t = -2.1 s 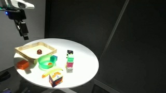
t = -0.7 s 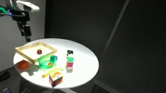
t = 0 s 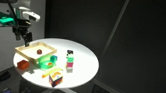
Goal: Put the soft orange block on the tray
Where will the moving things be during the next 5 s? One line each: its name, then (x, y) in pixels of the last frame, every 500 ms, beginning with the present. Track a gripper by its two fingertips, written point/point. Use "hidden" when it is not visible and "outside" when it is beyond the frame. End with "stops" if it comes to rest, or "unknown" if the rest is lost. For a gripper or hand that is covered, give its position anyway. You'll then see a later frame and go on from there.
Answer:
gripper: (26, 46)/(18, 40) (27, 50)/(17, 45) (29, 53)/(20, 47) (34, 57)/(27, 50) (44, 62)/(39, 54) (51, 66)/(47, 58) (54, 70)/(50, 61) (56, 73)/(52, 65) (57, 74)/(53, 65) (56, 74)/(53, 66) (58, 75)/(54, 67)

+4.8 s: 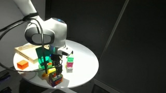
colorful soft fabric cube: (56, 79) (56, 79) (56, 79) (56, 79) (56, 79) (56, 79) (56, 79) (56, 80) (57, 80) (57, 78) (56, 74)
gripper: (57, 75)/(53, 66) (58, 76)/(54, 68) (59, 77)/(55, 69) (59, 78)/(54, 70) (58, 79)/(54, 71) (59, 80)/(54, 71) (59, 80)/(54, 72) (58, 80)/(55, 73) (58, 78)/(56, 74) (58, 77)/(57, 75) (57, 71)/(56, 70)

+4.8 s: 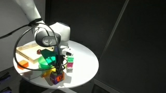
colorful soft fabric cube: (57, 77) (55, 70) (53, 63) (50, 58) (47, 55) (46, 53) (44, 52) (42, 50) (40, 47) (39, 45) (37, 43)
gripper: (58, 74)/(57, 72) (56, 67)/(55, 66) (53, 60)/(52, 59) (50, 55)/(49, 54) (47, 52)/(46, 51) (45, 49)/(44, 49) (45, 49)/(44, 49) (45, 49)/(43, 48) (43, 45)/(41, 45) (39, 42)/(38, 42) (38, 41)/(36, 41)

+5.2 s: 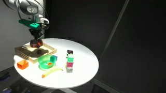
colorful soft fabric cube: (37, 43) (36, 42) (35, 43) (33, 43) (33, 45) (33, 47) (32, 50) (33, 52) stops
gripper: (37, 41)/(36, 40) (36, 40)/(35, 39) (35, 40)/(34, 39) (34, 41)/(33, 41) (33, 43)/(32, 42) (33, 44)/(32, 44) (34, 46)/(31, 44) (36, 46)/(30, 42) (37, 45)/(30, 41) (37, 43)/(31, 39) (38, 41)/(31, 37)

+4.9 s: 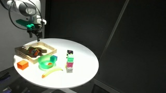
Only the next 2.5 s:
gripper: (38, 41)/(31, 38) (37, 39)/(30, 35) (34, 37)/(26, 33) (31, 35)/(22, 32) (28, 33)/(19, 29) (26, 29)/(17, 25)

